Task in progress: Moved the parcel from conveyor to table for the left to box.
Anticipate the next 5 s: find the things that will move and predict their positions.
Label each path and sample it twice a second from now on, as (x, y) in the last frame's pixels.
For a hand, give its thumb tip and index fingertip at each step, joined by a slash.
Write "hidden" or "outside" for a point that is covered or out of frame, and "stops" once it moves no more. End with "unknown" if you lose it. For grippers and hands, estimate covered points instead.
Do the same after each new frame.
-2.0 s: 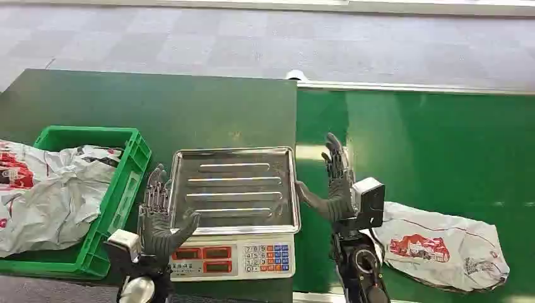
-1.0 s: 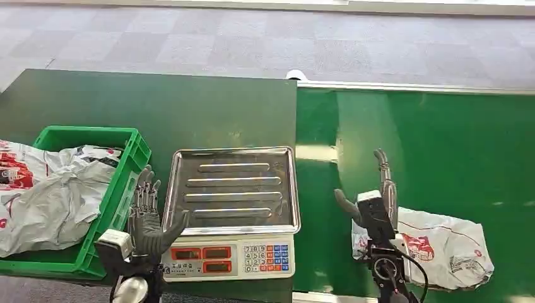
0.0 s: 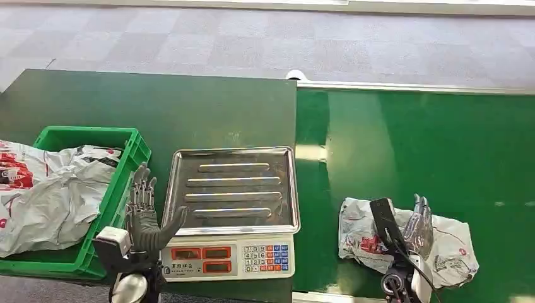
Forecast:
white parcel bag with red print: (407, 243) (400, 242) (393, 241) (386, 241) (377, 241) (364, 245) (358, 252) (357, 247) (356, 228) (360, 206) (364, 184)
left robot hand: (184, 208)/(145, 163) (181, 210)/(140, 167) (181, 210)/(140, 167) (180, 210)/(140, 167) (178, 209)/(138, 167) (178, 210)/(138, 167) (177, 209)/(137, 167) (175, 210)/(134, 168) (172, 211)/(130, 168) (174, 209)/(133, 165) (176, 207)/(136, 162)
right robot hand: (380, 224)/(416, 195) (410, 229)/(451, 199) (433, 239)/(477, 213) (413, 241)/(443, 217) (402, 235)/(422, 213) (389, 232)/(401, 212) (387, 230)/(397, 214) (384, 217)/(393, 206) (387, 192)/(393, 187) (407, 182)/(411, 177) (427, 173)/(429, 166)

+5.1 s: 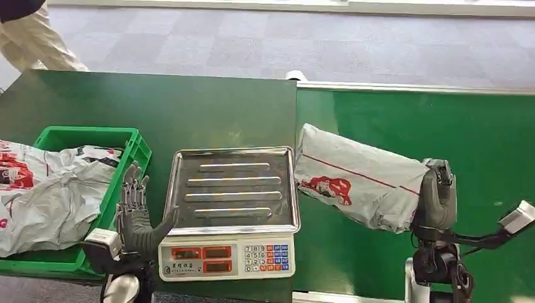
white parcel bag with red print: (365, 179) (297, 168) (309, 230) (280, 209) (259, 192) (265, 192) (259, 194) (249, 192) (239, 190) stops
white parcel bag with red print: hidden hidden hidden hidden (530, 221) (528, 224) (525, 227) (524, 229) (522, 232) (519, 234) (517, 236)
left robot hand: (176, 207)/(137, 162) (182, 198)/(145, 152) (184, 198)/(145, 153) (184, 197)/(144, 152) stops
right robot hand: (431, 172)/(433, 164) (420, 141)/(411, 121) (419, 142)/(403, 120) (369, 147)/(364, 133) (328, 153)/(332, 147) (326, 162)/(330, 157) (320, 164)/(324, 155) (307, 170)/(314, 148) (293, 177)/(304, 141) (313, 171)/(343, 138) (332, 165)/(381, 135)

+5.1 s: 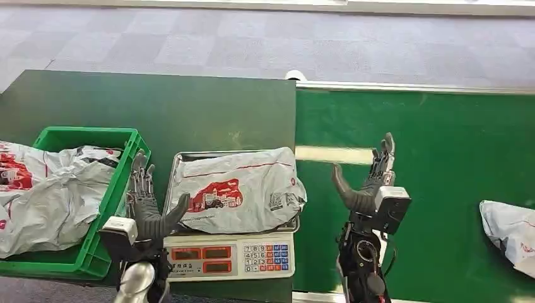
white parcel bag with red print: (237, 191) (238, 191) (238, 191) (240, 191) (244, 192) (248, 193) (249, 195) (249, 199) (237, 194) (199, 166) (154, 149)
white parcel bag with red print: (517, 236) (514, 237) (512, 239) (509, 240) (506, 240) (504, 241) (500, 241) (497, 241) (493, 241) (489, 242) (485, 242)
left robot hand: (186, 194)/(143, 150) (187, 194)/(144, 150) (188, 194)/(144, 150) (197, 195)/(164, 154) (211, 196)/(197, 160) (225, 197)/(230, 166) (233, 208)/(238, 181) (230, 205)/(224, 193) (216, 201)/(207, 192) (174, 186)/(161, 185) (128, 173)/(117, 169)
right robot hand: (336, 164)/(389, 134) (341, 164)/(396, 134) (346, 164)/(403, 133) (341, 169)/(396, 135) (331, 177)/(379, 139) (321, 186)/(362, 143) (318, 189)/(357, 146) (319, 190)/(359, 147) (319, 190)/(358, 148) (318, 192)/(357, 149) (321, 193)/(361, 151)

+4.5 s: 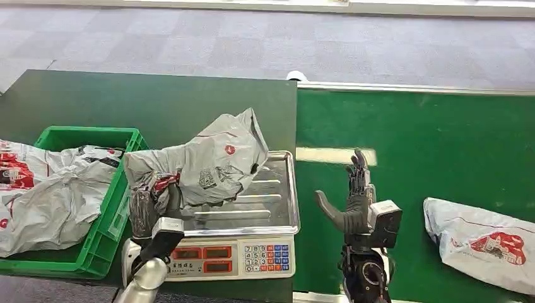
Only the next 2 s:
white parcel bag with red print: (199, 166) (154, 149) (109, 133) (70, 126) (57, 152)
white parcel bag with red print: (489, 242) (485, 242) (480, 242) (475, 243) (471, 243)
left robot hand: (174, 186)/(161, 185) (128, 173)/(117, 169) (82, 161)/(72, 153) (44, 153)/(33, 144) (38, 162)/(23, 160)
right robot hand: (318, 192)/(357, 149) (321, 193)/(361, 151) (324, 194)/(365, 154) (328, 195)/(370, 156) (332, 195)/(376, 156)

